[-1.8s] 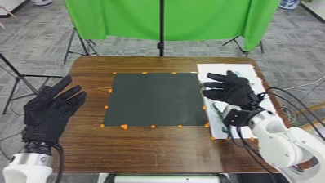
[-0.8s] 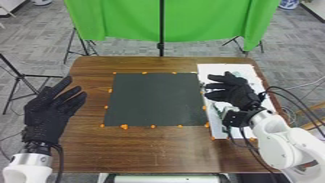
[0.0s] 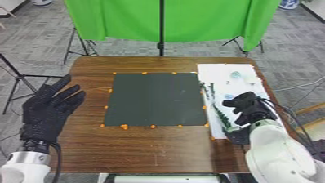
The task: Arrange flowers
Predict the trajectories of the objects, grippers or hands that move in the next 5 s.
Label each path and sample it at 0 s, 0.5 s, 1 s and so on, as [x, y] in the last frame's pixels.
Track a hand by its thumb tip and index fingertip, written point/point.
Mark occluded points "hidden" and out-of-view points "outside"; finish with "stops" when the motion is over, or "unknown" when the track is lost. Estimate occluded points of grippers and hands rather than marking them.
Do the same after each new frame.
dark green leafy sprig: [222, 118] [222, 118] [222, 118] [222, 118] [222, 118] [223, 119] [220, 117] [199, 108] hidden hidden hidden
left hand: [68, 110]/[84, 93] [69, 110]/[85, 94] [69, 109]/[86, 93] [70, 109]/[87, 91] [70, 108]/[87, 90] [70, 107]/[87, 90] [69, 107]/[86, 90] [66, 105]/[84, 88] [68, 95]/[87, 77] [74, 79]/[93, 60] [79, 63]/[99, 43]
right hand: [234, 112]/[223, 103] [237, 116]/[225, 110] [233, 125]/[220, 121] [228, 129]/[219, 127] [225, 127]/[216, 124] [227, 127]/[219, 123] [224, 124]/[217, 120] [204, 111]/[198, 105] [184, 105]/[177, 99] [163, 105]/[156, 99] [142, 104]/[134, 99]

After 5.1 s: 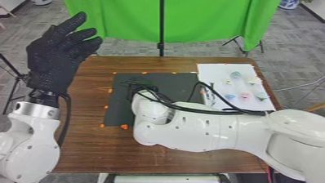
left hand: [80, 60]/[101, 40] [78, 57]/[99, 36] [77, 56]/[98, 35] [74, 56]/[95, 35] [71, 59]/[92, 38] [72, 64]/[93, 43] [64, 76]/[84, 56] [59, 86]/[78, 67] [58, 88]/[77, 69] [57, 90]/[76, 72] [57, 91]/[76, 73]
right hand: [138, 104]/[130, 99] [135, 106]/[127, 101] [131, 110]/[120, 106] [129, 112]/[118, 110] [129, 113]/[118, 111] [126, 114]/[110, 112] [134, 103]/[118, 99] [193, 95]/[179, 86] [242, 110]/[230, 99] [264, 120]/[251, 110] [272, 130]/[259, 122]

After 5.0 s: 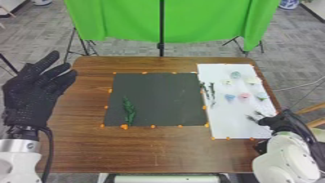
branching yellow-green sprig: [263, 121] [263, 121] [262, 119] [263, 116] [262, 112] [244, 93] [182, 80] [149, 82] [145, 97] [146, 105] [151, 106]
left hand: [57, 91]/[76, 73] [58, 91]/[77, 73] [59, 91]/[78, 73] [59, 91]/[79, 73] [58, 92]/[76, 73] [56, 89]/[74, 70] [59, 84]/[79, 64] [64, 78]/[83, 58] [68, 71]/[89, 51] [69, 72]/[89, 52] [67, 74]/[88, 54]
right hand: [272, 130]/[259, 122] [275, 134]/[264, 133] [273, 131]/[265, 130] [272, 128]/[266, 127] [271, 123]/[265, 122] [255, 106]/[250, 102] [196, 89]/[191, 85] [163, 88]/[157, 84] [158, 102]/[152, 99] [157, 111]/[151, 108] [157, 116]/[151, 114]

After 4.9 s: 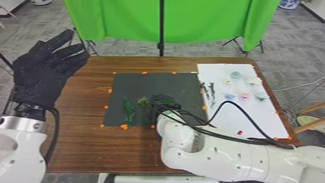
left hand: [68, 74]/[88, 54] [67, 74]/[87, 54] [64, 74]/[84, 54] [60, 79]/[80, 60] [60, 84]/[79, 65] [61, 87]/[79, 68] stops
right hand: [157, 115]/[151, 113] [155, 117]/[149, 115] [155, 118]/[146, 114] [157, 112]/[145, 108] [175, 105]/[163, 102] [203, 101]/[191, 96] [213, 100]/[203, 94] [212, 101]/[203, 96] [213, 100]/[206, 95] [217, 96]/[210, 89] [214, 88]/[208, 80]

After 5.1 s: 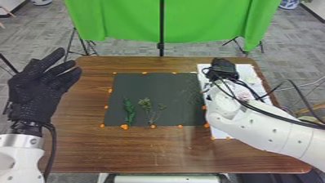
forked dark green sprig: [209, 92] [192, 90] [182, 100] [176, 109] [177, 112] stops
right hand: [213, 86]/[207, 78] [197, 83]/[190, 74] [189, 95]/[182, 88] [183, 108]/[177, 102] [182, 115]/[176, 111] [185, 116]/[176, 111] [193, 109]/[183, 103] [204, 100]/[193, 94] [214, 92]/[202, 84] [228, 95]/[218, 89] [233, 100]/[225, 96]

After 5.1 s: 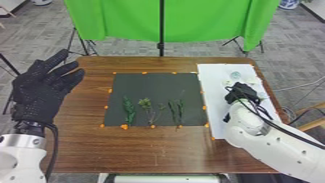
left hand: [64, 90]/[83, 71] [66, 89]/[84, 70] [65, 82]/[85, 63] [65, 75]/[85, 54] [68, 67]/[89, 46] [77, 62]/[99, 41] [80, 61]/[101, 40] [83, 60]/[104, 40] [79, 63]/[99, 42] [74, 65]/[95, 45] [72, 67]/[93, 46]
right hand: [234, 101]/[226, 98] [232, 100]/[226, 98] [190, 93]/[184, 89] [150, 88]/[144, 84] [136, 97]/[129, 93] [127, 100]/[121, 96] [125, 107]/[119, 104] [122, 115]/[116, 112] [117, 119]/[110, 117] [113, 123]/[105, 122] [115, 125]/[105, 127]

